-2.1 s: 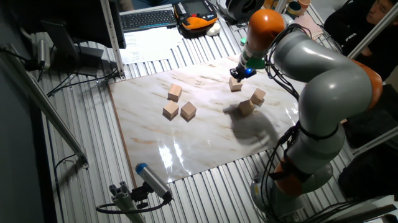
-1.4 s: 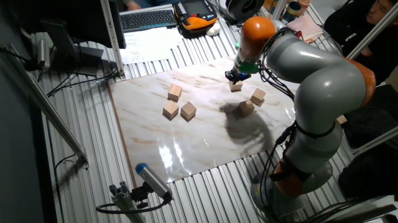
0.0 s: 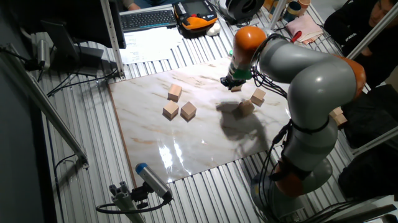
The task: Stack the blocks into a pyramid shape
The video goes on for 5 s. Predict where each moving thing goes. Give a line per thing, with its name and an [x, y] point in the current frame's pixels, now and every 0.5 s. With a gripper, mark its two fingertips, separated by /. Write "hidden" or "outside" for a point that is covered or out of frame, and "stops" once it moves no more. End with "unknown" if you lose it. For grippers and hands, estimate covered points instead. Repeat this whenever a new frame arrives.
gripper: [228, 88]/[228, 88] [228, 88]/[228, 88] [228, 88]/[228, 88] [229, 88]/[229, 88] [235, 90]/[235, 90] [241, 95]/[241, 95] [243, 98]/[243, 98] [246, 100]/[247, 100] [244, 102]/[249, 101] [241, 104]/[252, 101] [241, 105]/[252, 102]

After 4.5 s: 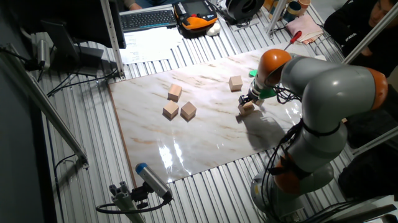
wooden block: [246, 108] [246, 108] [246, 108] [242, 108] [236, 110] [235, 111] stops
gripper: [241, 104]/[252, 101] [241, 105]/[252, 102] [240, 106]/[249, 104] [236, 106]/[246, 104] [230, 107]/[240, 106] [229, 108]/[238, 106] [228, 108]/[238, 106] [228, 108]/[238, 106] [228, 108]/[238, 106] [228, 107]/[240, 105] [229, 104]/[241, 103]

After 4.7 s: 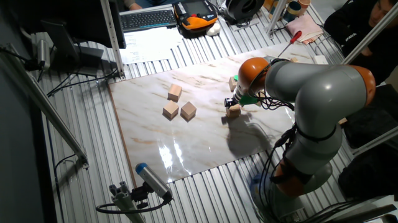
gripper: [228, 106]/[240, 105] [230, 99]/[243, 98] [231, 90]/[244, 90] [231, 84]/[244, 85] [230, 81]/[243, 81] [230, 81]/[242, 82] [231, 79]/[243, 80] [230, 72]/[242, 73] [228, 74]/[240, 74] [228, 75]/[240, 76] [229, 77]/[240, 76]

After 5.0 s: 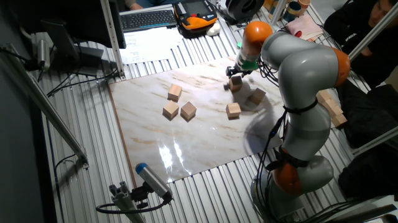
wooden block: [236, 84] [236, 84] [235, 84] [231, 89] [229, 95] [228, 97] stops
gripper: [229, 77]/[240, 76] [228, 80]/[240, 80] [229, 81]/[238, 80] [226, 85]/[235, 84] [224, 91]/[233, 90] [223, 93]/[233, 93] [222, 95]/[232, 94] [222, 95]/[232, 94] [222, 95]/[232, 94] stops

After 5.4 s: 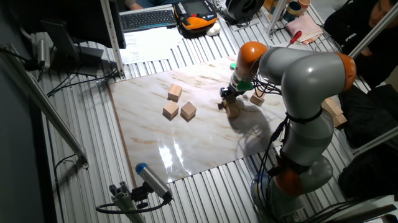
gripper: [223, 98]/[233, 97] [223, 98]/[233, 98] [222, 98]/[234, 97] [223, 94]/[234, 94] [221, 90]/[233, 91] [222, 92]/[230, 93] [225, 93]/[228, 92] [226, 93]/[226, 93] [223, 92]/[223, 92] [213, 92]/[215, 92] [202, 96]/[209, 97]

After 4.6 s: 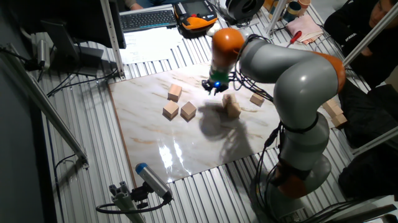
wooden block: [188, 111] [188, 111] [188, 111] [188, 111] [188, 111] [188, 111] [188, 111] [187, 111] [187, 111] [190, 105] [199, 95]
gripper: [211, 93]/[214, 93] [199, 96]/[208, 99] [189, 100]/[201, 105] [185, 102]/[196, 109] [185, 101]/[195, 109] [184, 101]/[196, 110] [183, 102]/[196, 111] [184, 104]/[194, 112] [185, 105]/[193, 111] [188, 100]/[197, 104] [194, 90]/[204, 94]

